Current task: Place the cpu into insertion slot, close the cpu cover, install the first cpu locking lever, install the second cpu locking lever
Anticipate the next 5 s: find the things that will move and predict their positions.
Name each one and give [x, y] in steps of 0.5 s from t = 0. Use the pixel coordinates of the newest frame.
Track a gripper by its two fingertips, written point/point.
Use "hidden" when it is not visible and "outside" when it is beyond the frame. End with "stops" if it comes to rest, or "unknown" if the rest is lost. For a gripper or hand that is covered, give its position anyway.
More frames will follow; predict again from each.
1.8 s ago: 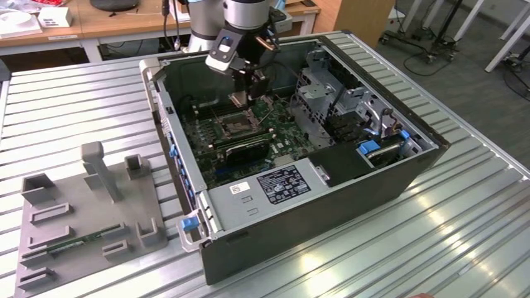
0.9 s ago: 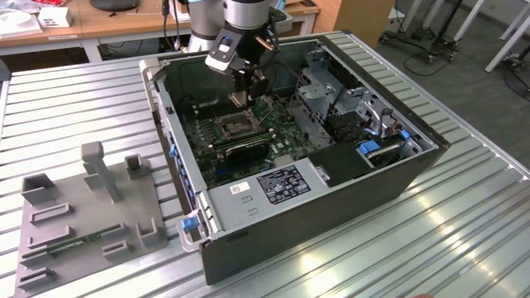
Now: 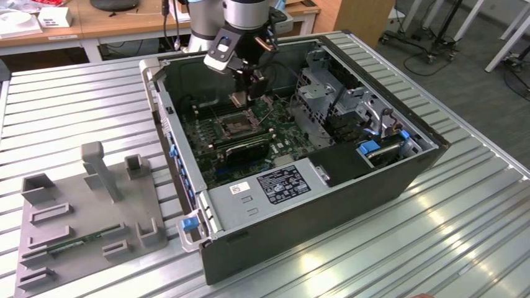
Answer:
square silver CPU: [240, 99] [240, 99] [240, 99] [240, 102] [240, 105] [240, 108] [239, 111] [239, 114] stops
gripper: [252, 108]/[243, 96] [251, 108]/[243, 96] [251, 109]/[243, 96] [251, 111]/[243, 99] [251, 114]/[243, 102] [250, 117]/[243, 105] [249, 120]/[242, 108] [248, 123]/[241, 110] stops

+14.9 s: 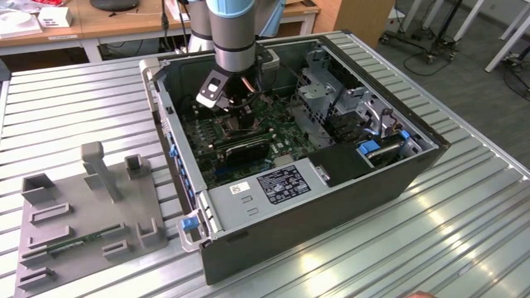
gripper: [245, 133]/[237, 119] [245, 132]/[237, 118] [245, 131]/[237, 116] [245, 129]/[237, 115] [245, 128]/[237, 114] [245, 128]/[237, 114] [245, 128]/[237, 114] [245, 128]/[237, 114] [244, 127]/[239, 117] [242, 124]/[240, 120] [241, 122]/[241, 122]

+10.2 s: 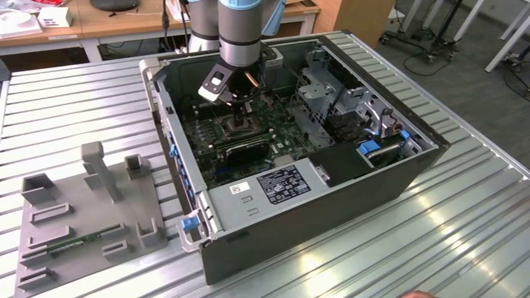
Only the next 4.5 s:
gripper: [240, 126]/[240, 126] [240, 126]/[239, 126] [240, 125]/[240, 125] [240, 123]/[240, 123] [240, 120]/[240, 120] [240, 117]/[240, 117] stops

